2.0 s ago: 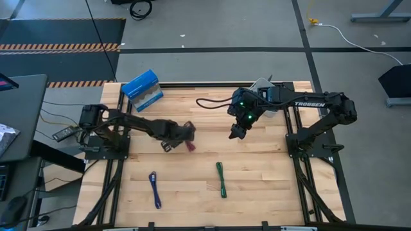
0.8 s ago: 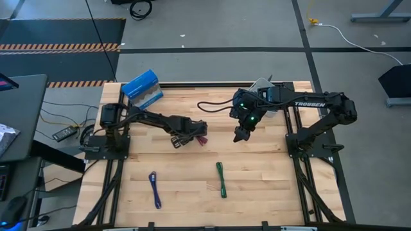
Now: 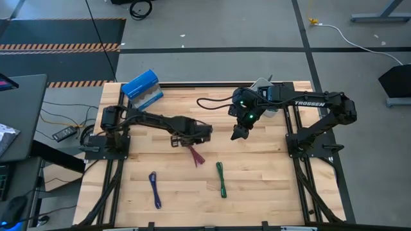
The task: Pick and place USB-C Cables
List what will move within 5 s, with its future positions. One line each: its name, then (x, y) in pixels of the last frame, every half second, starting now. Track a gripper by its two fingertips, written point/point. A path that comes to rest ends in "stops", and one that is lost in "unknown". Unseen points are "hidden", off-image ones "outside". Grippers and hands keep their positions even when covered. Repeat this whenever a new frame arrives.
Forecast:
red coiled cable: (193, 151) (193, 151) (193, 151) (193, 151) (200, 141) (208, 131) (215, 124) (223, 116) (229, 115) (235, 113) (252, 111)
robot's left gripper: (191, 144)/(197, 143) (188, 150)/(195, 147) (188, 154)/(196, 150) (188, 153)/(195, 149) (195, 144)/(196, 144) (216, 124)/(217, 124) (223, 114)/(224, 114) (224, 117)/(225, 118) (218, 118)/(221, 119) (203, 114)/(207, 116) (195, 111)/(197, 117)
robot's right gripper: (231, 140)/(233, 136) (232, 140)/(233, 136) (232, 140)/(233, 136) (234, 141)/(236, 137) (233, 135)/(234, 132) (225, 111)/(227, 108) (219, 109)/(221, 106) (214, 111)/(215, 109) (216, 107)/(217, 107) (225, 106)/(225, 106) (243, 107)/(244, 107)

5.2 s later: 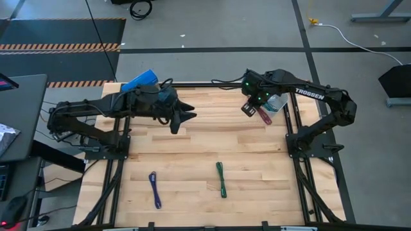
red coiled cable: (260, 110) (271, 95) (271, 94) (267, 96) stops
robot's left gripper: (195, 109)/(197, 115) (195, 106)/(197, 113) (196, 110)/(198, 116) (196, 111)/(198, 116) (196, 113)/(198, 118) (196, 114)/(198, 119) (196, 111)/(198, 117) (195, 108)/(198, 113) (192, 116)/(197, 120) (176, 138)/(182, 141) (169, 156)/(175, 160)
robot's right gripper: (251, 106)/(251, 105) (263, 88)/(263, 87) (264, 90)/(264, 89) (262, 90)/(265, 86) (263, 94)/(268, 89) (261, 95)/(267, 90) (258, 90)/(264, 86) (255, 94)/(261, 89) (247, 108)/(251, 103) (235, 140)/(238, 135) (228, 170)/(231, 164)

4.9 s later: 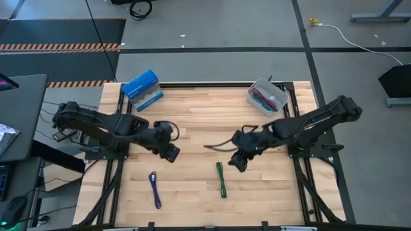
robot's left gripper: (171, 152)/(176, 155) (166, 167)/(172, 171) (186, 180)/(191, 182) (211, 171)/(217, 172) (207, 174)/(213, 175) (185, 167)/(188, 168) (186, 169)/(190, 169) (185, 168)/(189, 169) (178, 168)/(182, 169) (182, 170)/(186, 171) (185, 172)/(188, 173)
robot's right gripper: (229, 164)/(232, 159) (226, 189)/(229, 184) (234, 193)/(236, 187) (250, 185)/(251, 178) (241, 186)/(243, 180) (229, 194)/(233, 188) (225, 195)/(229, 189) (222, 195)/(225, 189) (225, 188)/(230, 183) (221, 188)/(227, 185) (220, 184)/(225, 181)

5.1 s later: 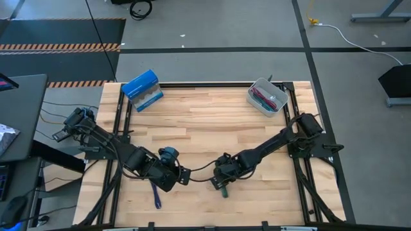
green coiled cable: (222, 180) (243, 148) (265, 104) (266, 99) (267, 96) (267, 96) (266, 96) hidden hidden hidden hidden
clear plastic container: (267, 97) (267, 97) (267, 97) (267, 97) (267, 97) (267, 97) (266, 100) (257, 115) (240, 127) (221, 139) (215, 141)
robot's left gripper: (184, 172)/(188, 173) (188, 172)/(191, 173) (203, 153)/(206, 155) (212, 140)/(214, 141) (211, 141)/(214, 143) (211, 148)/(214, 150) (211, 150)/(213, 151) (211, 150)/(213, 151) (207, 147)/(209, 149) (202, 140)/(204, 142) (201, 145)/(202, 147)
robot's right gripper: (222, 182)/(225, 180) (242, 151)/(242, 150) (263, 107)/(263, 106) (268, 93)/(270, 91) (262, 100)/(267, 95) (256, 109)/(260, 103) (256, 112)/(260, 107) (251, 124)/(252, 124) (240, 155)/(240, 155) (224, 159)/(224, 159) (213, 154)/(213, 154)

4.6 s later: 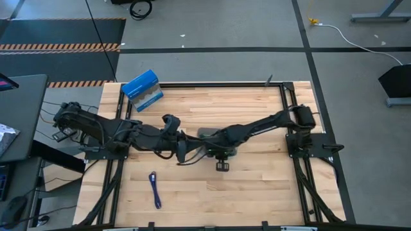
blue coiled cable: (155, 190) (155, 190) (155, 190) (155, 190) (155, 190) (155, 190) hidden hidden hidden (174, 176) (200, 144)
robot's left gripper: (202, 141)/(204, 143) (201, 146)/(202, 148) (201, 147)/(202, 148) (197, 149)/(198, 150) (158, 170)/(161, 171) (147, 189)/(158, 190) (150, 190)/(161, 190) (151, 194)/(161, 194) (159, 196)/(162, 196) (174, 186)/(175, 186) (201, 142)/(202, 143)
robot's right gripper: (219, 158)/(219, 158) (213, 154)/(213, 154) (213, 154)/(213, 152) (216, 153)/(216, 147) (229, 142)/(231, 135) (231, 138)/(232, 131) (240, 138)/(240, 131) (246, 131)/(248, 124) (245, 134)/(247, 127) (245, 134)/(247, 127) (248, 130)/(251, 123)

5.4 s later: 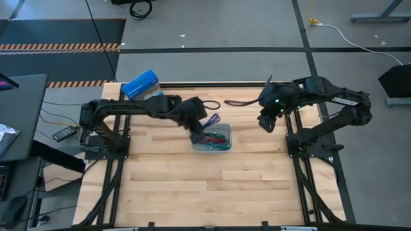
blue coiled cable: (205, 126) (209, 133) (210, 142) (211, 146) stops
robot's left gripper: (203, 129)/(203, 130) (208, 132)/(208, 133) (207, 137)/(206, 142) (214, 127)/(215, 135) (234, 110)/(235, 114) (248, 118)/(248, 118) (209, 123)/(209, 123) (181, 127)/(181, 127) (172, 130)/(172, 130) (169, 132)/(169, 132) (168, 134)/(168, 134)
robot's right gripper: (257, 120)/(260, 114) (260, 112)/(264, 107) (257, 111)/(262, 107) (257, 111)/(261, 107) (266, 108)/(267, 103) (275, 112)/(275, 112) (276, 112)/(276, 112) (264, 112)/(264, 112) (255, 121)/(255, 121) (255, 123)/(255, 123) (258, 124)/(258, 124)

